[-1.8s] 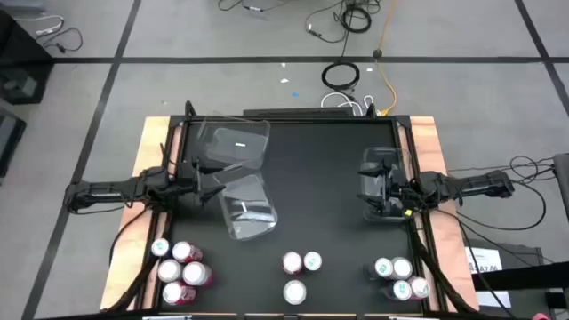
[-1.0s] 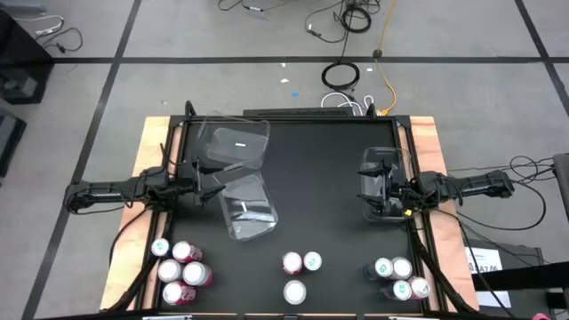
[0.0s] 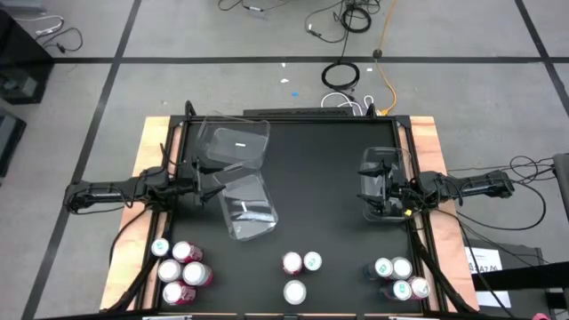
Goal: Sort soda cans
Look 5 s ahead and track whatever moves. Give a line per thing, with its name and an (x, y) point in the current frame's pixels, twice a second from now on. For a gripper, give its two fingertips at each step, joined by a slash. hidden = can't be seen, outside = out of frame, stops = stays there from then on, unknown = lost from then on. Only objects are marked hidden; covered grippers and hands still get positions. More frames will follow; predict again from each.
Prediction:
robot's left gripper: (225, 170)/(226, 188) (225, 170)/(226, 188) (225, 170)/(226, 188) (224, 170)/(226, 188) (225, 170)/(226, 188) (224, 170)/(226, 188) (224, 170)/(226, 187) (222, 166)/(221, 180) (219, 159)/(221, 172) (217, 158)/(221, 173) (210, 164)/(215, 181)

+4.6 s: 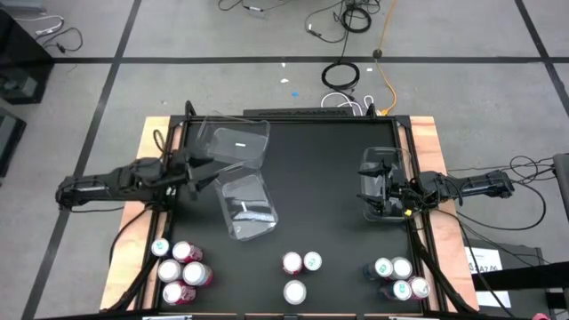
clear plastic container: (246, 202) (246, 202) (246, 202) (246, 202) (246, 202) (250, 201) (267, 199) (284, 197) (292, 195) stops
robot's left gripper: (215, 160)/(220, 175) (208, 164)/(213, 182) (203, 177)/(207, 194) (204, 185)/(209, 199) (211, 196)/(214, 208) (223, 207)/(223, 207) (242, 202)/(242, 202) (260, 198)/(260, 198) (265, 188)/(265, 188) (248, 175)/(248, 175) (241, 155)/(241, 155)

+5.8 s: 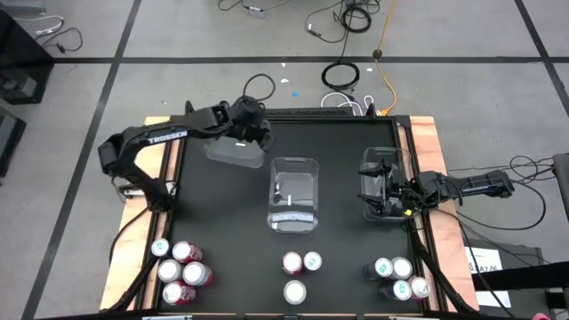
robot's left gripper: (268, 134)/(274, 137) (266, 134)/(272, 137) (264, 136)/(270, 140) (265, 138)/(268, 139) (266, 139)/(266, 139) (261, 147)/(261, 147) (246, 162)/(246, 162) (241, 176)/(241, 176) (243, 170)/(245, 173) (238, 167)/(243, 176) (238, 176)/(239, 179)

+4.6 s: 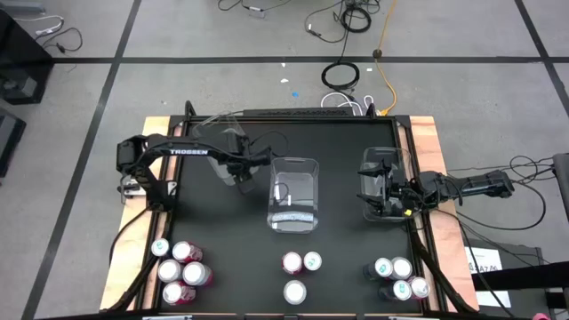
clear plastic container: (226, 149) (228, 152) (233, 176) (238, 196) stops
robot's left gripper: (237, 168)/(241, 176) (238, 181)/(239, 181) (231, 212)/(231, 212) (235, 234)/(235, 234) (232, 232)/(231, 233) (233, 228)/(233, 232) (236, 226)/(236, 231) (250, 207)/(250, 213) (250, 189)/(250, 196) (251, 186)/(252, 192) (255, 200)/(256, 206)
robot's right gripper: (357, 194)/(358, 173) (357, 194)/(358, 173) (357, 194)/(358, 173) (357, 194)/(358, 173) (357, 194)/(358, 173) (357, 194)/(358, 173) (357, 194)/(358, 173) (357, 194)/(358, 173) (357, 194)/(358, 173) (357, 193)/(358, 172) (368, 183)/(364, 166)

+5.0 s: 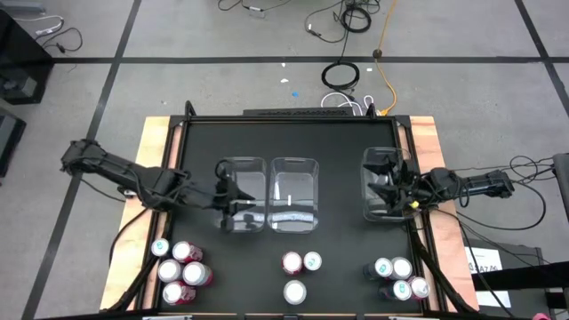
clear plastic container: (387, 184) (387, 184) (387, 184) (387, 184) (387, 184) (387, 184) (379, 188) (367, 196) (350, 196) stops
robot's left gripper: (255, 200)/(256, 206) (244, 191)/(244, 196) (240, 191)/(240, 197) stops
robot's right gripper: (368, 183)/(364, 166) (360, 173)/(362, 158) (346, 174)/(362, 160) (372, 194)/(382, 178) (376, 213)/(381, 201) (374, 225)/(379, 214) (370, 225)/(372, 220) (344, 228)/(344, 228) (330, 231)/(330, 231) (326, 231)/(326, 230) (330, 230)/(330, 227)

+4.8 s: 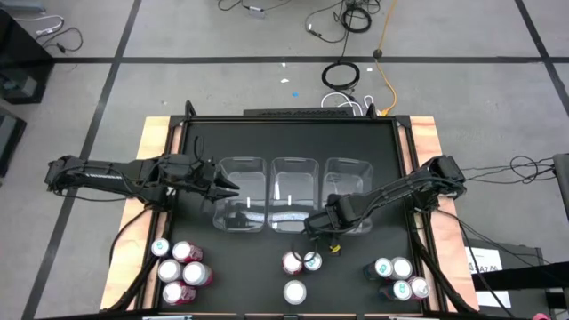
robot's right gripper: (328, 230)/(328, 228) (334, 229)/(334, 225) (330, 230)/(331, 226) (329, 230)/(330, 227) (330, 230)/(331, 226) (352, 220)/(354, 217) (382, 253)/(384, 250) (385, 264)/(395, 254) (372, 273)/(384, 255) stops

